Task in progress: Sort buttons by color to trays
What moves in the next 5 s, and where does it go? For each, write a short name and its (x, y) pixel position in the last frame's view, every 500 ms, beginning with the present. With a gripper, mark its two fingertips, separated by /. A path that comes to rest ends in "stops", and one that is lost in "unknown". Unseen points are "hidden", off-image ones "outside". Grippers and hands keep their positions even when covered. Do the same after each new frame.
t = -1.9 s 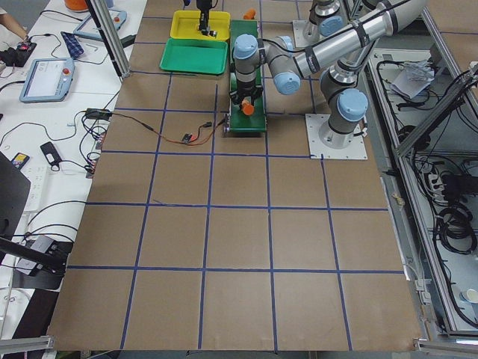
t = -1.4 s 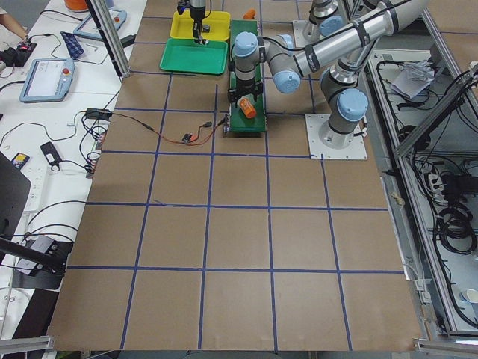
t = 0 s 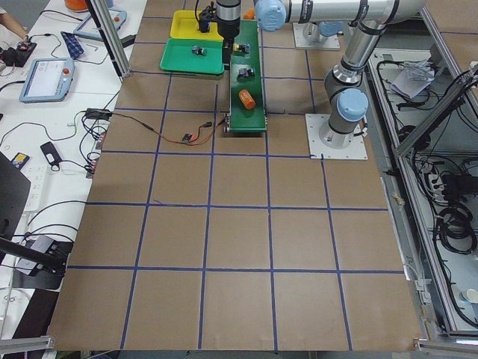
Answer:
orange cylinder: (246, 99) (246, 96) (246, 93) (246, 90) (246, 88) (246, 85) (246, 83) (246, 81) (246, 78) (246, 75) (246, 72)
yellow push button: (241, 48) (241, 46) (241, 44) (241, 42) hidden hidden hidden (200, 14) (200, 18) (199, 21) (199, 22)
green push button: (246, 73) (246, 70) (246, 67) (246, 65) (246, 63) (246, 60) (245, 58) (245, 57) (245, 54) (245, 51) (245, 49)
robot's right gripper: (222, 21)/(225, 12) (235, 33)/(237, 23) (238, 43)/(240, 34) (242, 47)/(244, 38) (242, 45)/(243, 42) (223, 27)/(225, 24) (201, 19)/(203, 16) (199, 20)/(200, 17) (199, 19)/(202, 11) (210, 5)/outside (234, 9)/(235, 1)

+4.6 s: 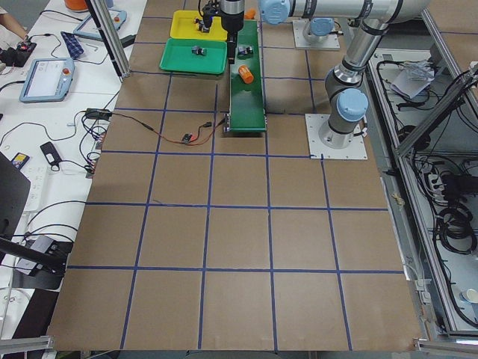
orange cylinder: (246, 74) (245, 72) (245, 70) (245, 68) (245, 65) (245, 62) (245, 59) (245, 57) (245, 54) (244, 51) (244, 50)
green push button: (245, 50) (245, 48) (244, 46) (244, 45) (244, 43) (244, 41) (239, 36) (213, 28) (205, 36) (202, 48) (202, 48)
robot's right gripper: (215, 2)/outside (237, 12)/(238, 5) (243, 28)/(243, 20) (243, 40)/(243, 31) (243, 47)/(243, 38) (243, 46)/(243, 42) (234, 39)/(234, 35) (207, 29)/(209, 25) (199, 37)/(201, 33) (199, 40)/(202, 32) (201, 25)/(205, 17)

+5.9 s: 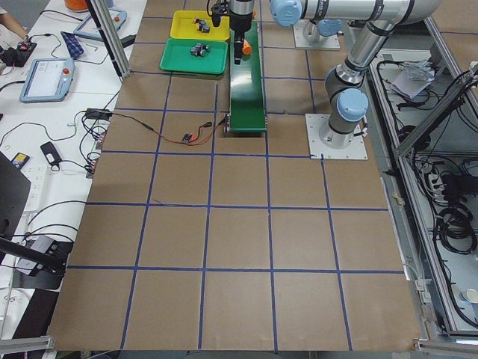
orange cylinder: (245, 46) (245, 44) (244, 41) (244, 39) (244, 38) (244, 36) (244, 34) (244, 32) (244, 30) (244, 27) (244, 25)
robot's left gripper: (237, 64)/(238, 49) (233, 63)/(234, 48) (232, 63)/(233, 48) (232, 63)/(233, 48) (233, 64)/(233, 48) (232, 66)/(233, 51) (231, 69)/(232, 54) (230, 70)/(231, 54) (229, 69)/(230, 54) (227, 68)/(228, 52) (227, 63)/(229, 48)

